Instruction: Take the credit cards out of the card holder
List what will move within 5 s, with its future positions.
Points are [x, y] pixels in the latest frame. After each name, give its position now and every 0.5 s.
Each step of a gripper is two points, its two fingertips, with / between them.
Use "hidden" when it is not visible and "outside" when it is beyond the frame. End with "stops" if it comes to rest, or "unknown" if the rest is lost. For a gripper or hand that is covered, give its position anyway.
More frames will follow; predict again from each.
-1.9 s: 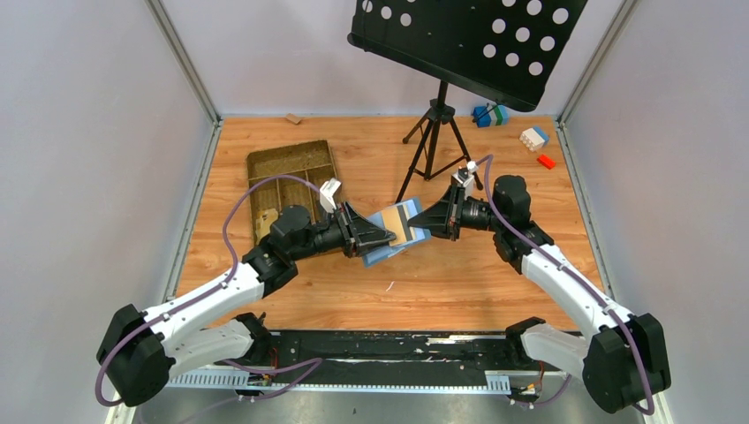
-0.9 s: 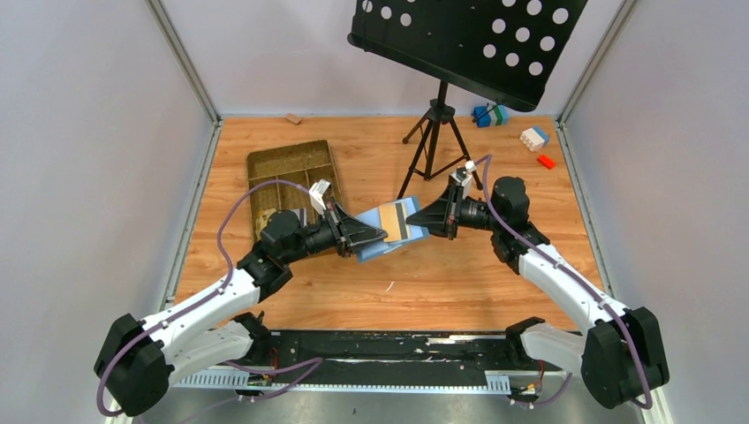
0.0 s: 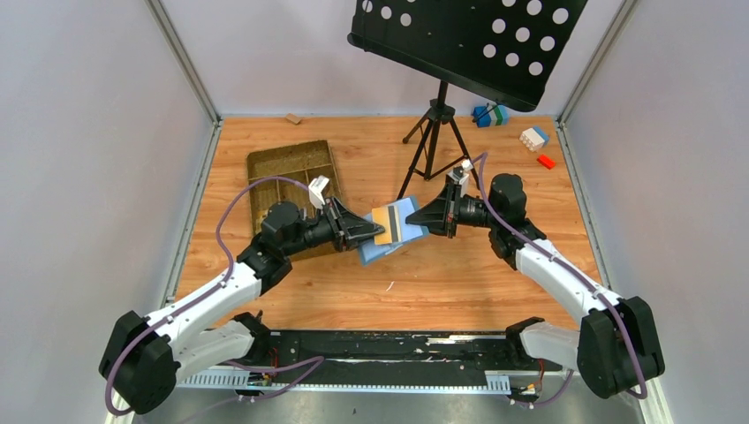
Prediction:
blue card holder: [392, 230] [401, 221] [407, 226] [410, 232] [411, 233] [409, 230] [407, 228] [406, 225] [404, 223] stops
gold card with black stripe: [386, 224] [375, 225] [322, 222] [272, 237] [272, 237] hidden hidden hidden hidden [272, 237] [272, 237]
robot's left gripper: [381, 230]/[382, 226] [372, 229]/[372, 229] [318, 219]/[318, 219] [273, 222]/[273, 222] [270, 218]/[270, 218] [259, 232]/[272, 233] [283, 224]/[316, 215] [367, 238]/[379, 222] [378, 237]/[385, 221] [383, 245]/[386, 231] [385, 229]/[385, 228]
robot's right gripper: [406, 221]/[406, 221] [417, 214]/[417, 214] [421, 217]/[421, 218] [424, 224]/[424, 224] [424, 225]/[424, 225] [425, 225]/[425, 225] [424, 222]/[424, 223] [420, 215]/[420, 215] stops

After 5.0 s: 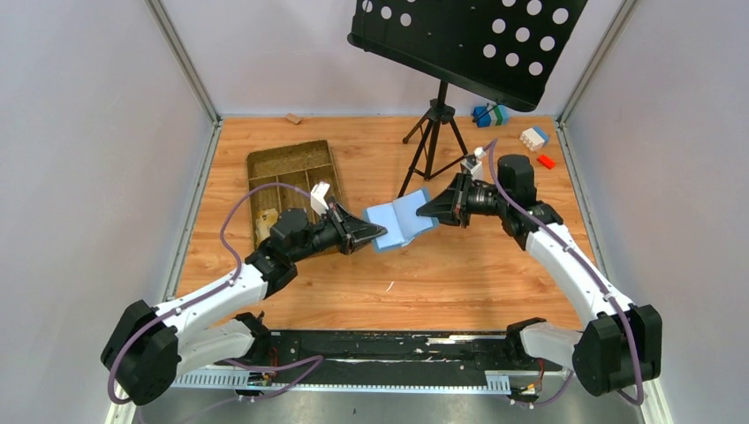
blue card holder: [401, 220] [404, 226] [406, 234] [429, 256] [436, 265] [431, 264] stops
robot's left gripper: [385, 230]/[385, 229] [399, 233]/[400, 233] [397, 244]/[404, 237] [370, 268]/[388, 258] [361, 273]/[380, 264] [358, 273]/[377, 264] [351, 275]/[372, 265] [313, 236]/[345, 234] [258, 234]/[295, 231] [239, 242]/[273, 236] [252, 218]/[285, 218]
robot's right gripper: [417, 213]/[417, 213] [406, 224]/[406, 224] [413, 232]/[413, 232] [448, 249]/[448, 249] [428, 263]/[445, 261] [410, 271]/[440, 267] [402, 272]/[431, 269] [421, 227]/[452, 219] [479, 213]/[511, 216] [504, 219]/[535, 224] [488, 213]/[518, 212]

